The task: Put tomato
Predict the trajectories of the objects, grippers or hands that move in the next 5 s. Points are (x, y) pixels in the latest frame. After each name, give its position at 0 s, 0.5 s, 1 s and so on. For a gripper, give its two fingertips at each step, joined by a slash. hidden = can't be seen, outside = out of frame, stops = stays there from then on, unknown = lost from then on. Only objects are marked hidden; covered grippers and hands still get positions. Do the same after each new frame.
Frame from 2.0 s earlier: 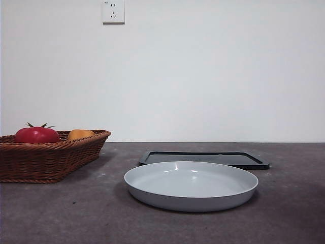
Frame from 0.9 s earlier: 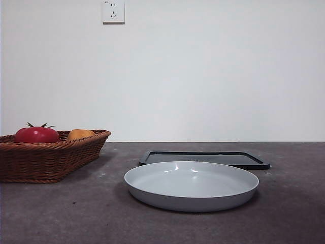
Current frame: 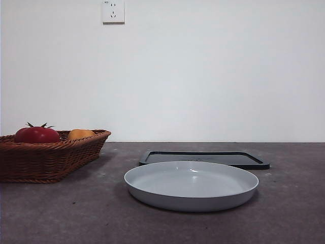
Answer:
red tomato: (37, 146) (37, 146) (37, 146) (37, 146) (37, 146) (37, 146) (37, 146) (37, 145) (62, 122) (156, 85) (191, 155)
left gripper: outside (41, 16)/(46, 11) (37, 25)/(46, 12) (26, 45)/(55, 2) (12, 68)/(59, 25) (20, 83)/(67, 69) (22, 122)/(66, 119) (19, 144)/(65, 143) (45, 125)/(85, 127) (137, 92)/(182, 89) (171, 157)/(220, 165)
right gripper: outside (286, 32)/(291, 36) (271, 41)/(279, 47) (252, 21)/(294, 64) (248, 19)/(297, 66) (247, 19)/(296, 66) (246, 19)/(296, 66) (246, 19)/(296, 66) (248, 21)/(298, 64) (256, 29)/(308, 55) outside

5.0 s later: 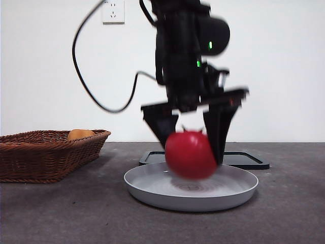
red tomato: (191, 155) (192, 164) (199, 151) (188, 163) (182, 155) (189, 163) (189, 162) (183, 133) (187, 108) (193, 134) (194, 141)
left gripper: (171, 157)/(220, 164) (171, 164)/(221, 174) (176, 120)/(230, 113) (158, 104)/(211, 94) (99, 55)/(149, 32) (38, 46)/(87, 6) (33, 33)/(76, 0) (24, 19)/(66, 0) (16, 5)/(58, 0) outside outside
right gripper: outside outside outside outside (217, 73)/(268, 101) (165, 137)/(214, 146) (159, 156)/(210, 156) (158, 127)/(205, 130) (167, 102)/(206, 107) (176, 132)/(209, 132) (178, 140)/(213, 142)

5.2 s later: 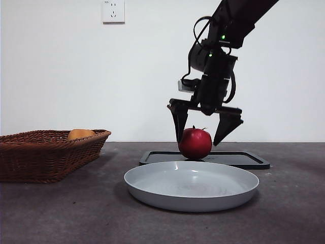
right gripper: (179, 143)/(215, 145) (190, 87)/(228, 90) outside outside outside outside outside outside outside outside outside

